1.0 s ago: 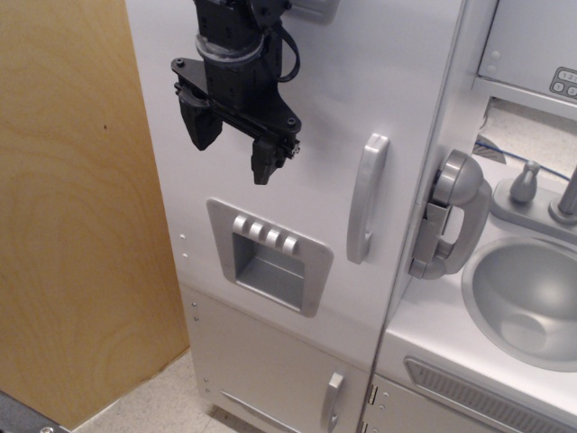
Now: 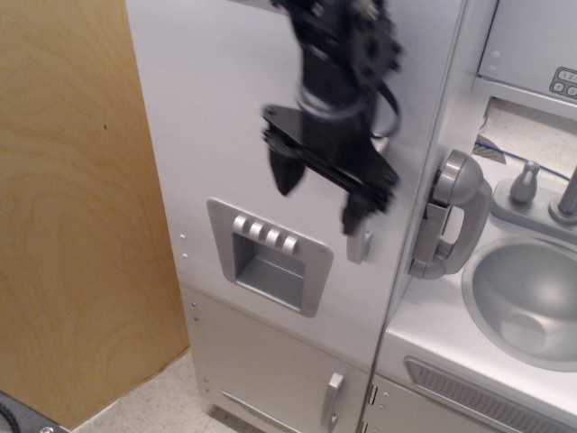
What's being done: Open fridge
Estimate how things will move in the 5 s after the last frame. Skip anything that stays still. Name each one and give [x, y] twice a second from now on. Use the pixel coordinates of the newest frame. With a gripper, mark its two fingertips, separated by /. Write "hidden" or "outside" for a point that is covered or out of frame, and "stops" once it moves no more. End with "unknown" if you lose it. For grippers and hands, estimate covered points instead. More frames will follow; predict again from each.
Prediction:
white fridge door with ice dispenser: [288, 155] [288, 155] [288, 155] [288, 155] [286, 158] [279, 164] [271, 170] stops
black two-finger gripper: [285, 195]/[348, 235] [310, 207]/[374, 246] [317, 208]/[382, 244] [336, 212]/[381, 235] [322, 221]/[352, 233] [272, 224]/[313, 244] [222, 226]/[275, 254] [284, 246]/[349, 299] [369, 280]/[431, 343] [394, 271]/[454, 327] [395, 256]/[455, 306]

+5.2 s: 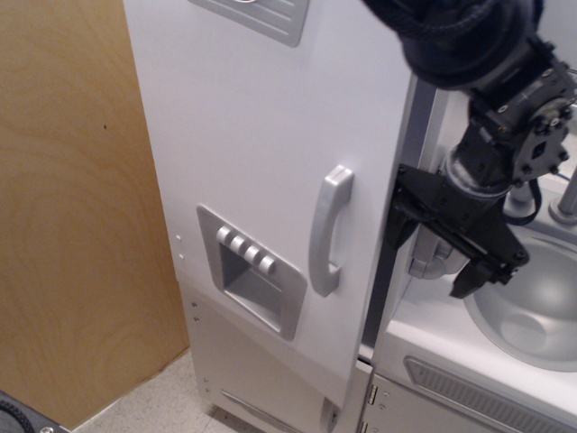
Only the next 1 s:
white fridge door with ice dispenser: [272, 170] [213, 199] [126, 216]
black two-finger gripper: [396, 250]/[455, 298] [290, 263]/[348, 318] [169, 260]/[227, 317]

